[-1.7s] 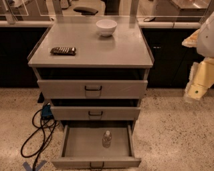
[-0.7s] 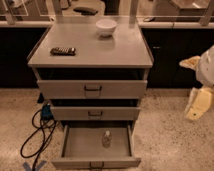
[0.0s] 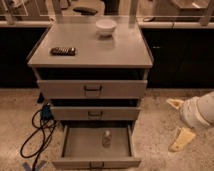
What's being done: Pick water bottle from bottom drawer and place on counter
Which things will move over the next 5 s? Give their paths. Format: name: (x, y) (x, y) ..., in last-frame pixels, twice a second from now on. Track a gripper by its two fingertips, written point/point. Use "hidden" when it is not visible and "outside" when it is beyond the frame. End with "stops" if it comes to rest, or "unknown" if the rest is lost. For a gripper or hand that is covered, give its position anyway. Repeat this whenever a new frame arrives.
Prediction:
robot gripper: (167, 101)/(171, 151) (162, 114)/(164, 161) (158, 126)/(158, 166) (154, 136)/(153, 170) (150, 145)/(148, 170) (149, 144)/(145, 170) (142, 137)/(138, 167) (135, 130)/(131, 163) (133, 130)/(129, 162) (131, 127)/(128, 159) (132, 122)/(127, 151)

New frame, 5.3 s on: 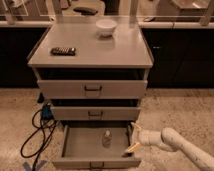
clear plastic water bottle: (107, 139) (107, 139) (107, 139) (107, 139) (107, 139) (107, 139) (106, 139) (106, 141) (106, 141) (109, 140) (117, 134)
robot gripper: (131, 123)/(126, 152) (127, 123)/(120, 150) (120, 122)/(114, 149) (118, 124)/(112, 150) (113, 127)/(107, 152) (109, 129)/(104, 154) (107, 129)/(103, 155) (104, 134)/(102, 149) (103, 135)/(101, 146) (106, 134)/(104, 144) (114, 127)/(112, 137)

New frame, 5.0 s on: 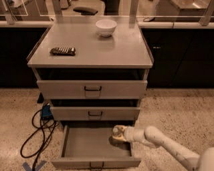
clear plastic water bottle: (117, 134) (125, 134) (125, 138) (122, 137) (117, 131) (115, 118) (113, 106) (113, 96) (111, 86) (111, 78) (113, 73)
robot gripper: (114, 127)/(112, 137) (124, 126)/(121, 136) (123, 130)/(121, 141) (119, 129)/(116, 140) (114, 122)/(111, 133) (112, 110)/(109, 121) (109, 97)/(107, 109) (110, 86)/(106, 99) (108, 76)/(104, 90) (108, 69)/(103, 82) (111, 65)/(105, 77)

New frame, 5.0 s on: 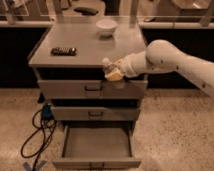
clear plastic water bottle: (113, 73) (114, 71) (114, 60) (115, 49) (123, 44) (126, 31) (128, 26) (124, 34) (122, 36) (120, 36) (118, 36)
robot gripper: (111, 65)/(105, 77) (111, 63)/(106, 75) (111, 50)/(105, 63) (112, 39)/(106, 51) (119, 34)/(114, 45) (123, 22)/(118, 33) (124, 18)/(119, 29) (121, 25)/(116, 35) (118, 27)/(113, 37) (116, 27)/(111, 37) (115, 27)/(110, 37)

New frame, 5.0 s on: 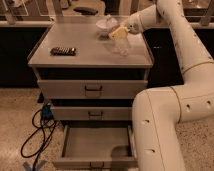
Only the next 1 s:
clear plastic water bottle: (118, 36) (117, 38) (113, 47)
robot gripper: (115, 27)/(110, 37) (116, 25)/(111, 38) (119, 21)/(111, 41)

